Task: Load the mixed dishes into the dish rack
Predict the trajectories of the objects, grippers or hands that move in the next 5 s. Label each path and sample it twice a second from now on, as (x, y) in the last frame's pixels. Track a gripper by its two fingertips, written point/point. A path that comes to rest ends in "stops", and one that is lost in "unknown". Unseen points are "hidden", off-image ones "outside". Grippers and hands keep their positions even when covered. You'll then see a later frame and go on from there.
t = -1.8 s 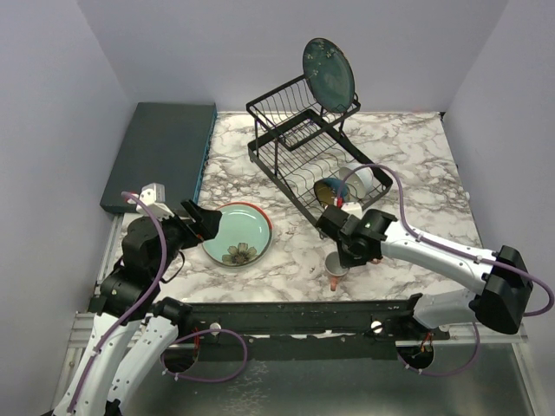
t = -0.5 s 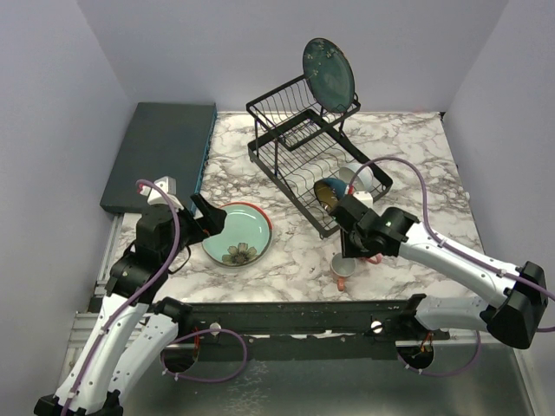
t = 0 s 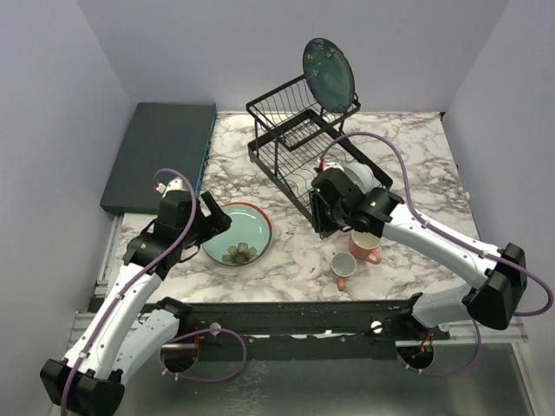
mint green flower plate: (236, 235) (236, 235) (236, 235) (236, 235) (240, 234) (245, 232) stops
robot's left gripper: (204, 230)/(229, 218) (205, 247)/(220, 234) (206, 262)/(215, 251) (212, 261)/(216, 256) (215, 255)/(216, 255) (218, 249)/(218, 249) stops
robot's right gripper: (314, 223)/(325, 221) (294, 224)/(303, 221) (285, 223)/(293, 220) (285, 229)/(293, 226) (285, 230)/(292, 227) (281, 232)/(289, 229) (278, 232)/(286, 230) (276, 229)/(284, 227) (275, 224)/(280, 223) (274, 224)/(278, 223) (271, 222)/(275, 221)

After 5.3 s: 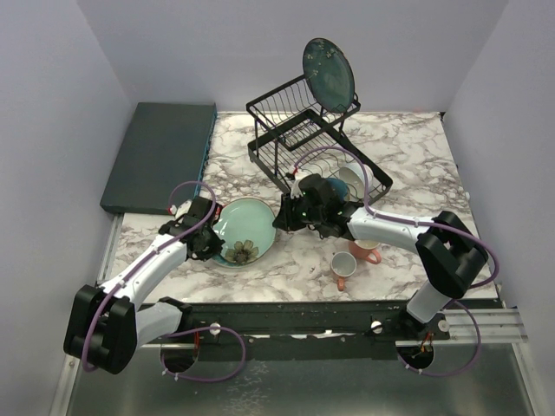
white plate with lettered teal rim: hidden hidden hidden (246, 232) (244, 233) (241, 235) (237, 236) stops
robot's left gripper: (219, 250)/(219, 250) (220, 249)/(220, 249) (221, 246)/(221, 246) (223, 246)/(223, 246) (222, 248)/(222, 248) (229, 243)/(229, 243) (230, 241)/(230, 241) (220, 238)/(227, 233) (204, 234)/(225, 221) (199, 232)/(222, 218) (205, 233)/(227, 218)
robot's right gripper: (273, 224)/(276, 224) (272, 229)/(278, 227) (273, 234)/(282, 231) (273, 231)/(282, 228) (268, 226)/(275, 224) (258, 235)/(264, 233) (258, 234)/(261, 234) (260, 231)/(261, 231) (265, 226)/(266, 226) (272, 226)/(272, 226) (278, 221)/(279, 222)

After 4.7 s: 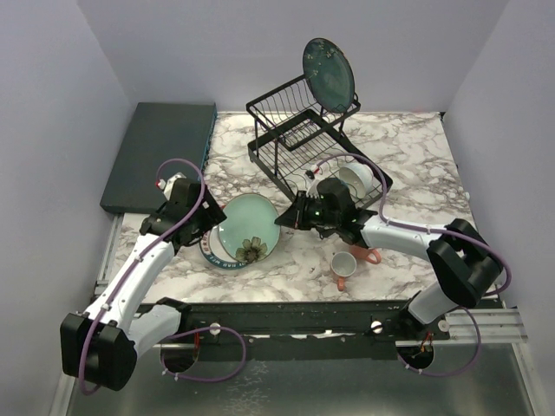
mint green flower plate: (248, 228) (253, 231) (259, 233) (259, 236) (259, 237) (262, 234) (264, 225) (265, 218) (270, 214) stops
robot's left gripper: (199, 230)/(222, 215) (213, 238)/(233, 224) (221, 244)/(239, 229) (230, 244)/(245, 230) (235, 244)/(247, 231) (242, 239)/(245, 236) (245, 228)/(245, 227) (244, 218)/(244, 217) (247, 214)/(248, 213) stops
robot's right gripper: (276, 222)/(277, 222) (282, 220)/(282, 220) (287, 223)/(287, 223) (289, 228)/(289, 229) (290, 231)/(290, 231) (292, 229)/(292, 229) (296, 225)/(296, 225) (297, 214)/(297, 214) (294, 220)/(298, 220) stops

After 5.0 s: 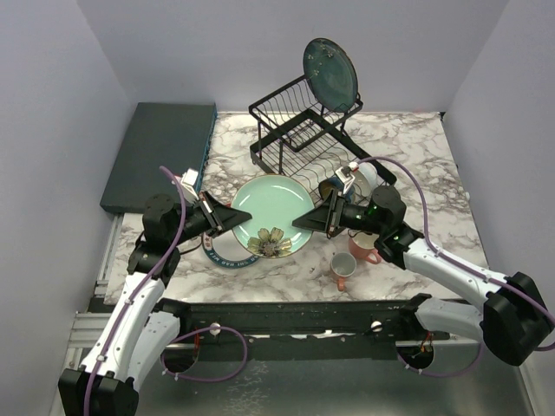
mint green flower plate: (272, 216) (272, 218) (272, 218) (278, 207) (289, 173) (299, 132) (303, 93) (307, 71) stops
robot's left gripper: (249, 214)/(250, 214) (249, 215)/(250, 215) (247, 218)/(249, 217) (237, 217)/(251, 213) (223, 209)/(244, 205) (217, 216)/(241, 212) stops
robot's right gripper: (293, 222)/(295, 223) (289, 222)/(290, 222) (288, 222)/(290, 223) (295, 210)/(297, 210) (310, 177)/(313, 177) (314, 134)/(318, 132) (320, 95)/(324, 93) (326, 72)/(330, 70) stops

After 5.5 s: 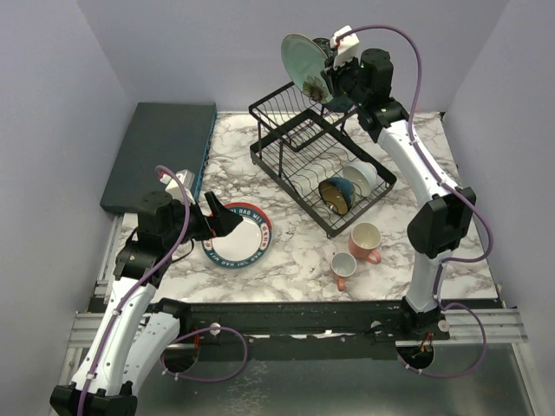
mint green flower plate: (308, 69) (305, 75) (304, 77) (306, 79) (308, 84) (310, 86) stops
robot's left gripper: (218, 220)/(241, 217) (218, 220)/(241, 217) (218, 220)/(241, 217) (218, 220)/(241, 217) (218, 220)/(241, 217) (218, 220)/(241, 217) (218, 220)/(242, 217) (218, 220)/(241, 217) (215, 218)/(239, 215) (206, 220)/(231, 212) (194, 229)/(218, 212)
robot's right gripper: (323, 71)/(327, 69) (320, 77)/(324, 75) (320, 77)/(323, 75) (322, 81)/(325, 78) (323, 86)/(326, 84) (325, 90)/(328, 88) (324, 95)/(335, 89) (326, 94)/(345, 82) (334, 105)/(357, 94) (333, 152)/(348, 147) (301, 205)/(310, 201)

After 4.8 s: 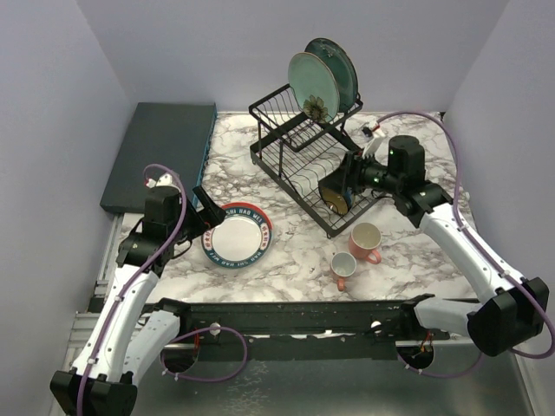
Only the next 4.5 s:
white plate with lettered teal rim: (236, 237) (236, 237) (236, 237) (238, 236) (241, 233) (246, 228) (250, 222) (253, 222) (256, 221) (258, 220)
robot's left gripper: (199, 225)/(224, 211) (194, 235)/(216, 217) (197, 244)/(214, 229) (202, 245)/(212, 236) (207, 244)/(212, 240) (215, 239)/(217, 237) (219, 236)/(220, 235) (221, 235)/(223, 234) (226, 235)/(228, 234) (230, 235)/(232, 234)
robot's right gripper: (319, 182)/(330, 179) (291, 218)/(299, 213) (294, 226)/(302, 221) (295, 228)/(302, 223) (295, 229)/(302, 225) (290, 230)/(298, 227) (283, 228)/(293, 227) (277, 223)/(288, 223) (270, 217)/(281, 217) (269, 216)/(278, 215)

